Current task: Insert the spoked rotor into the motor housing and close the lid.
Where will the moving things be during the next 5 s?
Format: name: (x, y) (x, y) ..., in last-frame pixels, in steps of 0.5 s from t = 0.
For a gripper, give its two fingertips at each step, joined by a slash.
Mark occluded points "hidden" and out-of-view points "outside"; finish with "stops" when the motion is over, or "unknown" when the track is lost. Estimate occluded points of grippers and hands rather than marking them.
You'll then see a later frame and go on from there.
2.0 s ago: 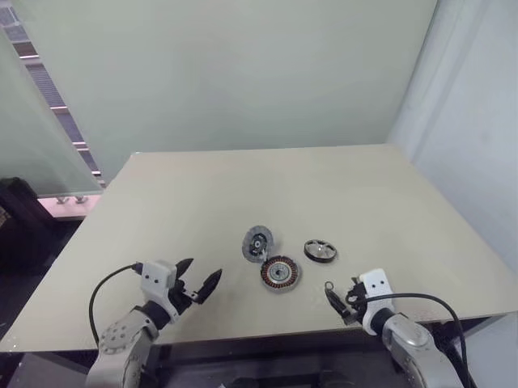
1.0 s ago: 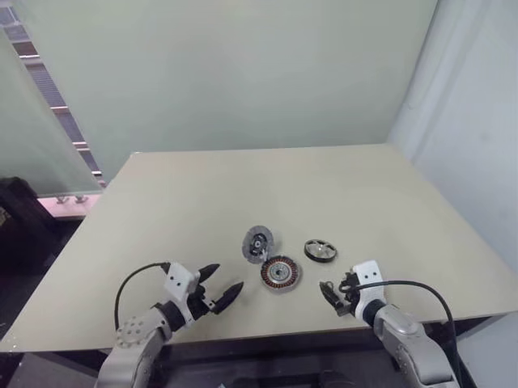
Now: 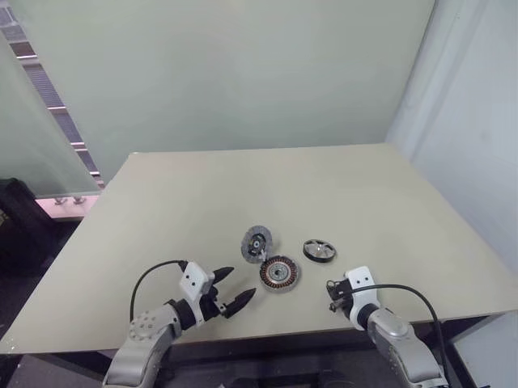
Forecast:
small black ring: (330, 284) (326, 268) (289, 255) (279, 269) (275, 272) stops
left gripper: (234, 268)/(256, 289) (231, 266)/(254, 285) (215, 264)/(237, 282) (219, 268)/(241, 287) (219, 268)/(242, 288) (219, 268)/(241, 287) (219, 268)/(242, 287) (221, 267)/(244, 286) (223, 266)/(245, 285) (223, 269)/(245, 289) (227, 266)/(248, 285)
right gripper: (328, 286)/(333, 285) (323, 271)/(328, 269) (288, 259)/(293, 256) (278, 272)/(282, 268) (275, 274)/(279, 270) (274, 274)/(278, 271) (272, 274)/(278, 269) (269, 275)/(278, 266) (269, 276)/(278, 264) (268, 273)/(277, 261) (286, 247)/(301, 242)

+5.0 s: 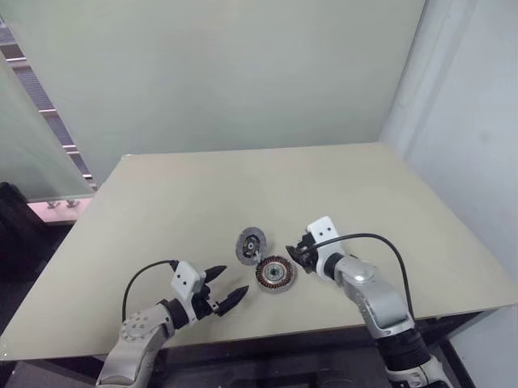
spoked rotor: hidden (313, 250) (313, 250) (312, 250) (310, 249) (301, 245) (288, 251) (275, 254) (274, 272) stops
right gripper: (286, 247)/(301, 242) (326, 251)/(330, 255) (323, 252)/(327, 256) (321, 252)/(325, 256) (318, 250)/(322, 254) (310, 247)/(314, 251) (299, 253)/(303, 257) (286, 254)/(290, 259) (283, 271)/(287, 275) (279, 270)/(283, 274) (276, 269)/(281, 273)

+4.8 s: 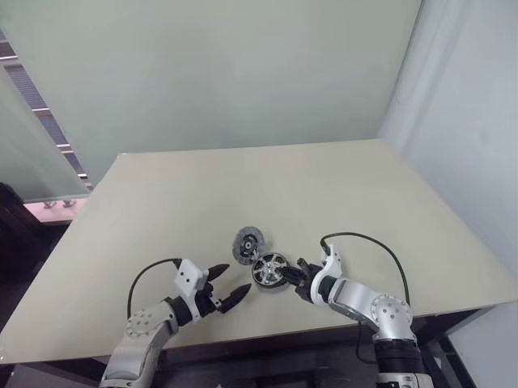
round grey motor lid: (248, 246) (249, 245) (251, 244) (251, 244) (251, 244) (251, 244) (251, 244) (251, 244) (252, 244) (252, 244) (259, 242)
right gripper: (277, 269)/(282, 273) (274, 268)/(280, 273) (274, 259)/(279, 268) (276, 265)/(281, 267) (279, 271)/(284, 266) (281, 270)/(288, 260) (285, 273)/(293, 257) (287, 291)/(291, 265) (281, 292)/(289, 267) (276, 292)/(287, 266) (273, 291)/(287, 263)

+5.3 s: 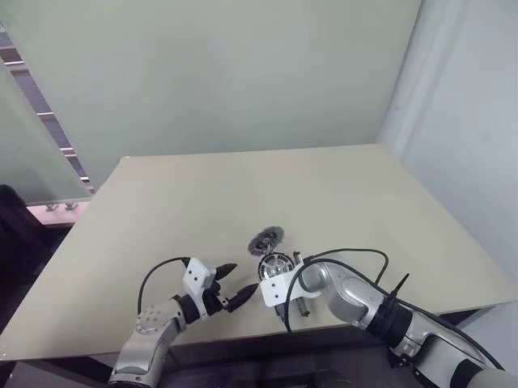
spoked rotor: (276, 269) (281, 274) (285, 278) stops
motor housing with copper coils: (277, 272) (281, 276) (285, 281) stops
round grey motor lid: (265, 241) (278, 239) (300, 248) (314, 252) (315, 252) (312, 252) (310, 252) (308, 252) (302, 255) (281, 270) (284, 269)
left gripper: (237, 264)/(258, 284) (238, 264)/(259, 284) (239, 264)/(261, 282) (236, 262)/(258, 277) (223, 257)/(247, 268) (221, 258)/(245, 269) (223, 258)/(247, 270) (225, 259)/(248, 272) (225, 259)/(248, 274) (227, 259)/(249, 275) (237, 264)/(255, 280)
right gripper: (273, 289)/(287, 261) (277, 293)/(288, 263) (273, 291)/(297, 267) (269, 288)/(301, 272) (268, 285)/(302, 272) (261, 284)/(303, 273) (259, 274)/(301, 264) (272, 264)/(302, 253) (298, 266)/(311, 250) (279, 269)/(297, 251) (279, 268)/(298, 247)

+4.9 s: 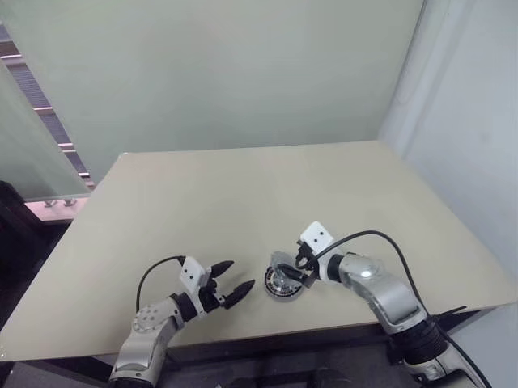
round grey motor lid: (284, 268) (285, 269) (286, 270) (281, 270) (281, 272) (279, 271) (281, 271) (280, 271) (280, 272) (281, 276) (282, 280)
left gripper: (234, 261)/(255, 280) (252, 278)/(257, 280) (252, 278)/(256, 280) (249, 278)/(253, 280) (248, 280)/(253, 283) (251, 276)/(255, 279) stops
right gripper: (278, 266)/(299, 247) (284, 277)/(295, 247) (282, 276)/(290, 247) (280, 279)/(285, 259) (282, 273)/(284, 269) (290, 280)/(293, 265) (281, 281)/(289, 257) (276, 278)/(284, 253) (275, 282)/(282, 259) (276, 285)/(283, 262) (278, 288)/(282, 264)

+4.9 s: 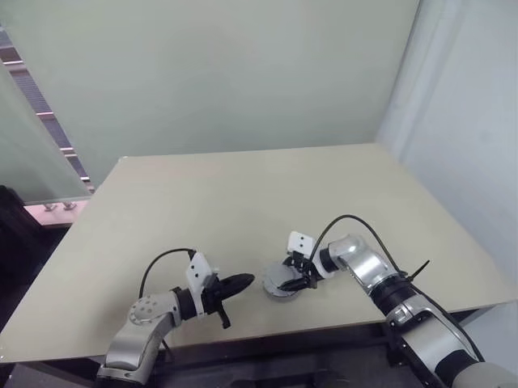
left gripper: (251, 275)/(255, 277) (251, 276)/(255, 278) (262, 278)/(266, 281) (264, 281)/(268, 283) (264, 281)/(268, 284) (264, 280)/(269, 284) (265, 280)/(269, 283) (267, 280)/(271, 282) (264, 278)/(268, 281) (259, 274)/(264, 278) (240, 263)/(259, 273)
right gripper: (278, 288)/(282, 264) (278, 289)/(282, 264) (278, 289)/(282, 264) (280, 289)/(284, 264) (281, 291)/(286, 264) (285, 263)/(298, 248) (293, 263)/(310, 270) (286, 266)/(303, 280) (288, 268)/(298, 278) (290, 269)/(294, 276) (287, 270)/(291, 277)

